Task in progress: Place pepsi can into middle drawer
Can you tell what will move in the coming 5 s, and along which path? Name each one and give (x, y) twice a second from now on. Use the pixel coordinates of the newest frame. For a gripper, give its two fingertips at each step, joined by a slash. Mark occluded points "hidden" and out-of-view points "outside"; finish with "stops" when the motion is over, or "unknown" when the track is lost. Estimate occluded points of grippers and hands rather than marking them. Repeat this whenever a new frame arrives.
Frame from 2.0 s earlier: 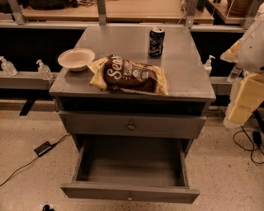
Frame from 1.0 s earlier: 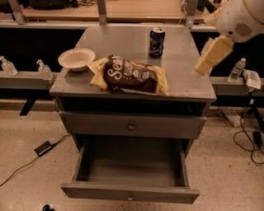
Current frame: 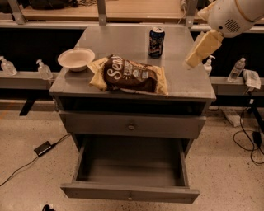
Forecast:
blue pepsi can: (156, 42) (156, 42) (156, 42) (156, 42) (156, 42) (156, 42) (163, 42) (178, 42) (177, 47) (174, 58) (171, 89)
robot gripper with yellow fingers: (186, 67)/(189, 55) (164, 56)/(169, 47) (153, 49)/(159, 41) (147, 42)/(155, 36) (141, 36)/(151, 30) (145, 35)/(153, 30) (153, 34)/(162, 28) (166, 36)/(176, 24) (165, 42)/(175, 27) (163, 53)/(174, 38) (162, 85)/(171, 68)

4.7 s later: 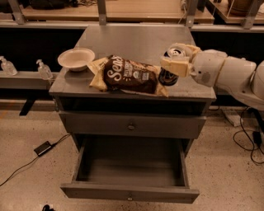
blue pepsi can: (171, 66) (171, 100) (169, 116) (167, 123) (165, 130) (164, 145) (164, 160) (157, 160) (151, 161) (147, 163) (147, 165)
robot gripper with yellow fingers: (161, 62)/(172, 47) (162, 97)/(171, 78) (161, 114)/(168, 95) (159, 123)/(164, 105) (156, 131)/(161, 114) (156, 146)/(159, 130) (156, 162)/(158, 146) (151, 162)/(152, 147) (145, 164)/(146, 150) (141, 167)/(142, 153) (140, 170)/(141, 152)

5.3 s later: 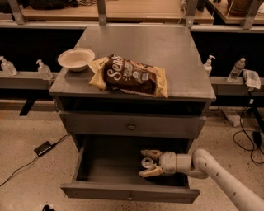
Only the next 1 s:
robot gripper with yellow fingers: (139, 174)/(141, 152) (145, 182)/(149, 144) (151, 181)/(155, 143)

